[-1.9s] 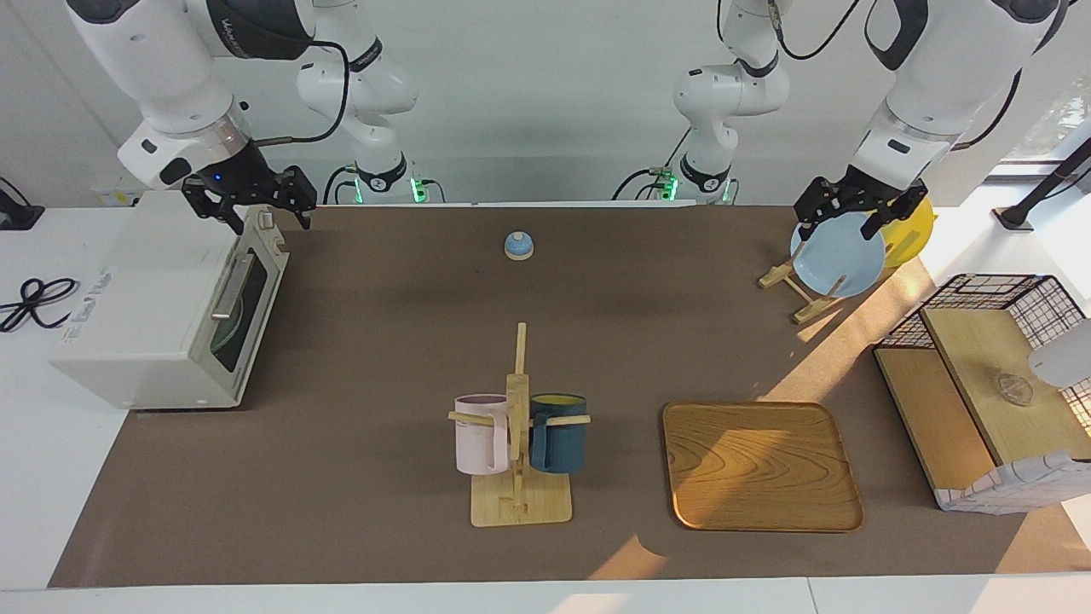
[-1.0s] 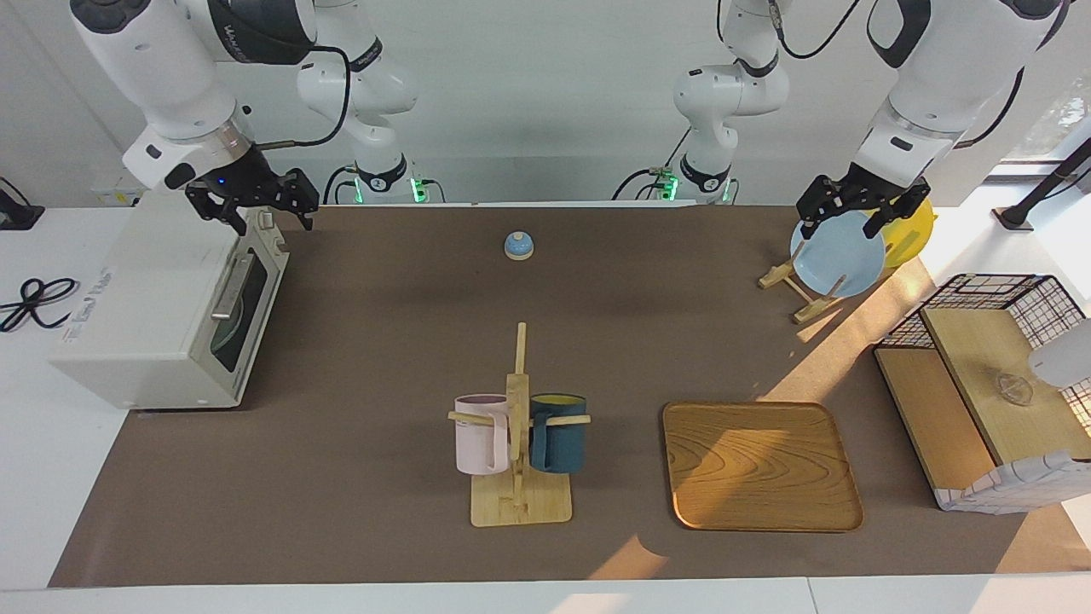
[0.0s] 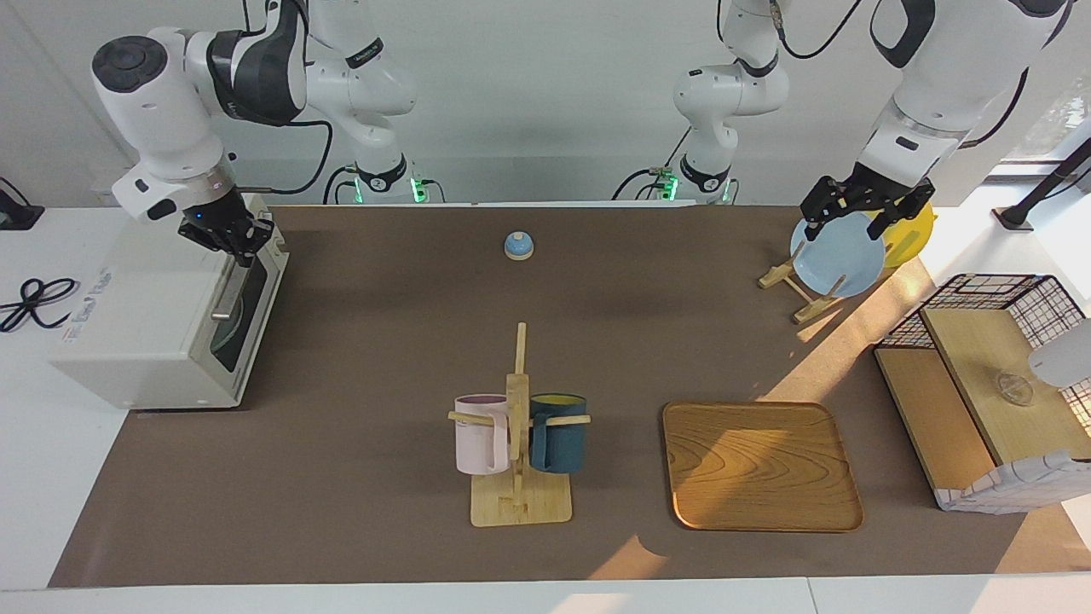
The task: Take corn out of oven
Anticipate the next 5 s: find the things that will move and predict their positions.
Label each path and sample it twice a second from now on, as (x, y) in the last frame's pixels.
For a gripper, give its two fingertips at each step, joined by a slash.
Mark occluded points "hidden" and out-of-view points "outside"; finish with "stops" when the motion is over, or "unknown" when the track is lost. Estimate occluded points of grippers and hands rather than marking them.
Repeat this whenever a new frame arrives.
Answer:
oven door with glass window: (240, 317) (240, 317) (240, 317) (241, 317) (252, 317) (279, 322) (292, 330) (293, 331) (284, 324) (286, 325) (295, 333)
yellow corn cob: hidden hidden hidden hidden hidden (216, 315) (228, 318) (230, 318) (220, 316) (223, 316) (240, 320)
robot's right gripper: (245, 262)/(246, 262) (230, 266)/(230, 266) (236, 268)/(236, 268) (238, 273)/(239, 273) (260, 277)/(261, 277) (321, 304)/(322, 304) (346, 329)/(346, 329) (345, 330)/(350, 329) (324, 310)/(350, 308) (332, 316)/(345, 316) (352, 322)/(352, 322)

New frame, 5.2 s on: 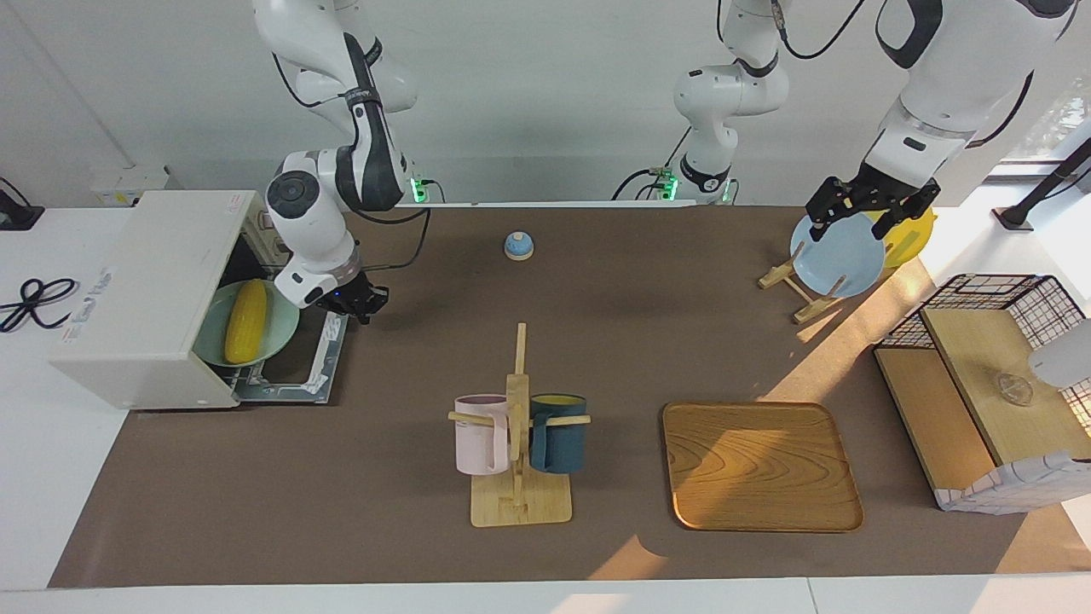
pale green plate: (249, 324) (249, 324) (249, 324) (249, 324) (323, 327) (449, 311) (511, 320) stops
yellow corn cob: (245, 321) (245, 321) (247, 321) (252, 319) (305, 322) (432, 307) (495, 317) (503, 319) (507, 320) stops
robot's left gripper: (820, 236)/(878, 233) (820, 236)/(878, 233) (820, 236)/(878, 233) (820, 236)/(878, 233) (819, 237)/(877, 234) (817, 237)/(875, 234) (799, 244)/(856, 244) (759, 245)/(816, 247) (722, 257)/(777, 260) (596, 286)/(646, 293) (526, 301)/(571, 312)
robot's right gripper: (364, 321)/(364, 321) (319, 311)/(337, 311) (284, 307)/(317, 306) (298, 315)/(303, 314) (367, 308)/(369, 308) (495, 303)/(496, 303) (556, 321)/(557, 321) (536, 312)/(552, 314) (419, 329)/(420, 330) (361, 342)/(361, 342) (345, 338)/(345, 338)

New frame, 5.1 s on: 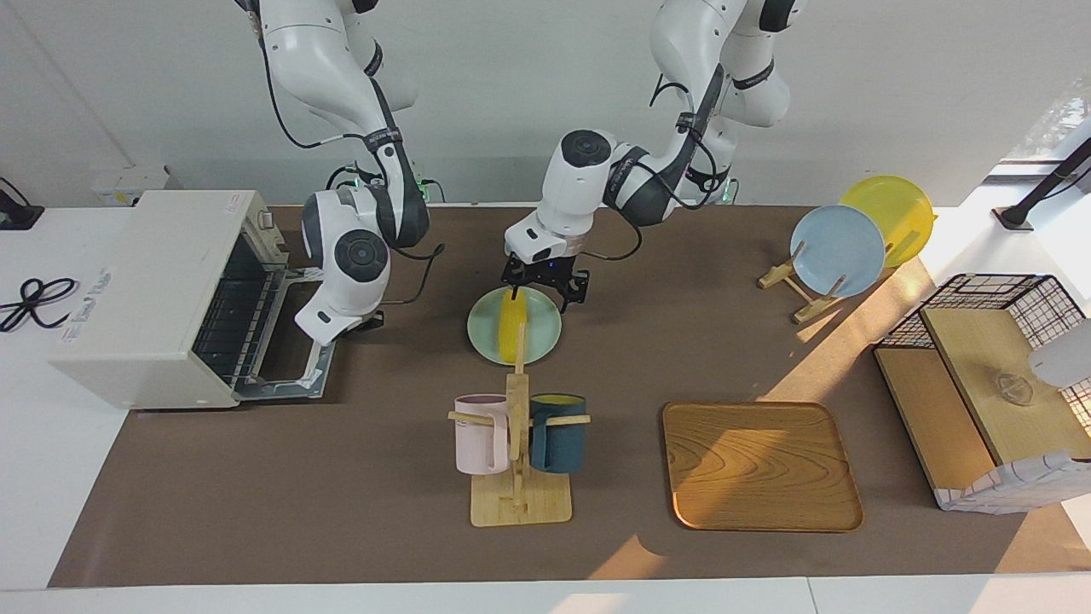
oven door with glass window: (293, 331) (257, 316) (242, 317) stops
yellow corn cob: (513, 322) (513, 322) (514, 323) (534, 328) (609, 345) (724, 412) (752, 453) stops
robot's left gripper: (516, 301)/(561, 312) (497, 315)/(540, 325) (500, 327)/(542, 335) (507, 332)/(533, 336) (597, 348)/(627, 348) (712, 426)/(741, 424) (742, 463)/(771, 463) (744, 448)/(794, 449) (783, 373)/(839, 373) (824, 242)/(883, 240) (808, 196)/(865, 194)
robot's right gripper: (341, 334)/(342, 334) (271, 292)/(271, 292) (250, 263)/(266, 263) (230, 231)/(293, 226) stops

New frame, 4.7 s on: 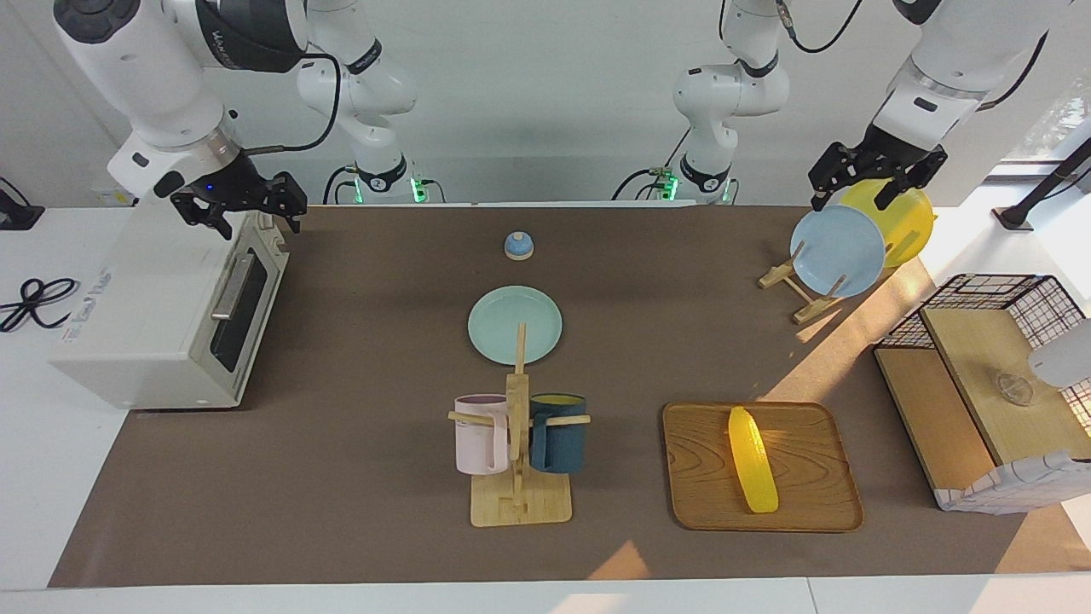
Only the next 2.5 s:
robot's left gripper: (821, 207)/(880, 204) (807, 201)/(865, 200) (809, 220)/(867, 220) stops

